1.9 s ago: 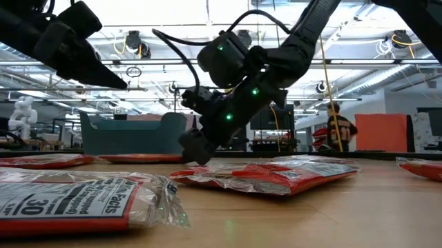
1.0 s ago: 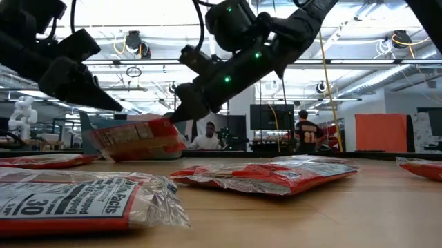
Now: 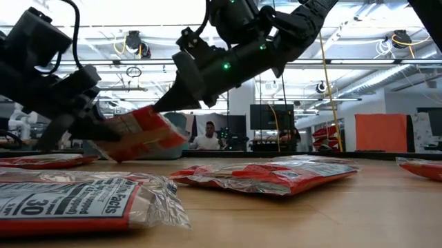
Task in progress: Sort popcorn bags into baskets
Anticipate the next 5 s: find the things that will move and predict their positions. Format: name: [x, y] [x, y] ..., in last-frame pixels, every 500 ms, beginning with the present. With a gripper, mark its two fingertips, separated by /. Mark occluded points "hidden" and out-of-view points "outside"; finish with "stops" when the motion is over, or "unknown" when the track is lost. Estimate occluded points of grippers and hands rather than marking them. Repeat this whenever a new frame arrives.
red popcorn bag: [137, 134] [152, 93] [167, 51] [176, 40] [182, 39] [184, 44] [186, 49] [190, 42] [197, 17] [195, 1] [159, 28]
robot's left gripper: [122, 135]/[121, 137] [150, 80]/[150, 81] [157, 41]/[158, 43] [164, 36]/[164, 38] [168, 37]/[167, 41] [167, 41]/[167, 44] [166, 37]/[167, 48] [149, 47]/[160, 57] [165, 61]/[171, 59] [159, 49]/[160, 46] [150, 43]/[150, 39]
robot's right gripper: [155, 110]/[155, 110] [193, 40]/[202, 50] [216, 25]/[225, 48] [212, 26]/[217, 46] [190, 24]/[188, 49] [189, 36]/[189, 46] [190, 45]/[190, 47] [198, 41]/[198, 42] [203, 12]/[203, 13] outside [167, 26]/[168, 26]

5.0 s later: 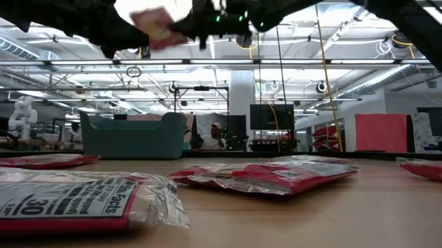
red popcorn bag: [159, 28] [154, 60] [154, 73] [157, 77] [156, 81] [153, 83] [149, 81] [145, 104] [144, 118] hidden hidden
robot's left gripper: [150, 43]/[150, 39] [143, 4]/outside [145, 50]/[154, 45] [158, 43]/[162, 40] [155, 73]/[154, 74] [153, 73]/[153, 73] [146, 74]/[147, 73] [146, 93]/[146, 93] [147, 103]/[148, 103] [137, 117]/[139, 117] [136, 136]/[136, 136]
robot's right gripper: [167, 26]/[168, 26] [166, 59]/[166, 60] [166, 69]/[166, 69] [167, 71]/[167, 71] [166, 72]/[166, 72] [173, 61]/[174, 61] [210, 56]/[210, 60] [239, 64]/[240, 63] [242, 62]/[244, 61] stops

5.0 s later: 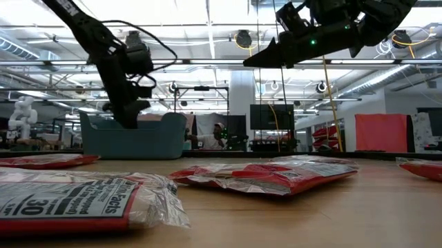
red popcorn bag: [312, 163] [312, 163] [312, 163] [312, 163] [312, 163] [312, 163] [312, 163] [312, 163] [313, 163] [303, 159] [274, 144]
robot's left gripper: [136, 136]/[136, 136] [162, 140]/[162, 140] [163, 115]/[164, 115] [176, 100]/[176, 100] [180, 68]/[180, 68] [160, 52]/[160, 51] [147, 91]/[145, 91] [156, 83]/[155, 82] [160, 80]/[159, 80] [162, 81]/[162, 80] [177, 80]/[176, 79]
robot's right gripper: [242, 61]/[244, 62] [243, 63]/[244, 63] [244, 68]/[246, 70] [247, 75]/[250, 81] [270, 81]/[273, 87] [291, 111]/[292, 112] [314, 124]/[310, 122] [324, 150]/[320, 142] [317, 176]/[316, 165] [307, 164]/[307, 164] [269, 125]/[269, 125]

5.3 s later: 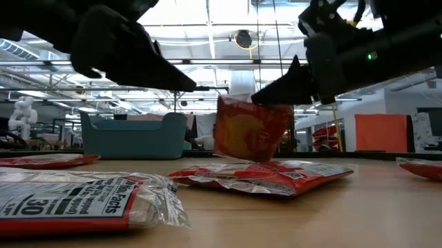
red popcorn bag: [251, 129] [246, 123] [231, 105] [227, 101] [231, 100] [233, 102] [227, 103] [221, 99] [205, 70] hidden hidden
robot's left gripper: [195, 85]/[194, 86] [189, 88]/[188, 94] [188, 91]/[187, 96] [188, 94]/[188, 95] [191, 112]/[195, 120] [198, 89]/[204, 95] [205, 90]/[210, 98] [218, 94]/[217, 96] [209, 48]/[209, 47] outside outside
robot's right gripper: [253, 99]/[253, 99] [251, 91]/[251, 91] [244, 59]/[244, 59] [244, 59]/[244, 59] [244, 59]/[244, 59] [244, 62]/[244, 62] [241, 61]/[241, 61] [239, 54]/[239, 54] [257, 28]/[264, 33] [249, 3]/[254, 19] outside

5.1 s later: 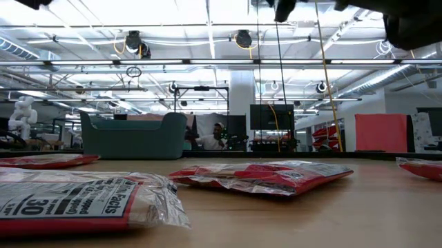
red popcorn bag: hidden hidden hidden hidden [171, 72] [180, 112] [180, 119] [177, 97] [174, 76] [174, 45] [179, 19]
robot's left gripper: outside outside outside outside outside [169, 17]/outside [190, 96]/[185, 90] [193, 105]/[192, 104] [184, 75]/[183, 73] [172, 22]/[171, 19] [180, 8]/[178, 4]
robot's right gripper: outside outside outside outside [210, 66]/[211, 68] [216, 98]/[217, 99] [217, 103]/[218, 103] [217, 103]/[218, 103] [222, 66]/[229, 71] [240, 45]/[246, 57] [223, 26]/[228, 44]

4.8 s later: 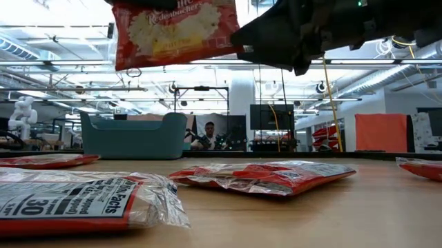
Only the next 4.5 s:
red popcorn bag: [176, 24] [184, 12] [183, 16] [184, 22] [186, 36] [188, 50] [190, 63] [189, 75] [189, 88] [189, 93]
robot's left gripper: [178, 10]/[176, 7] outside outside [189, 8]/[186, 0] [192, 23]/[189, 14] [188, 43]/[185, 37] [190, 67]/[186, 63] [190, 75]/[188, 73] [190, 78]/[189, 76] [194, 96]/[192, 94]
robot's right gripper: [231, 40]/[237, 55] [220, 31]/[223, 41] [221, 37]/[222, 38] [221, 38]/[221, 38] [220, 52]/[220, 52] [222, 66]/[222, 66] [220, 83]/[220, 83] [218, 97]/[218, 97] [218, 100]/[218, 100] [218, 101]/[218, 101]

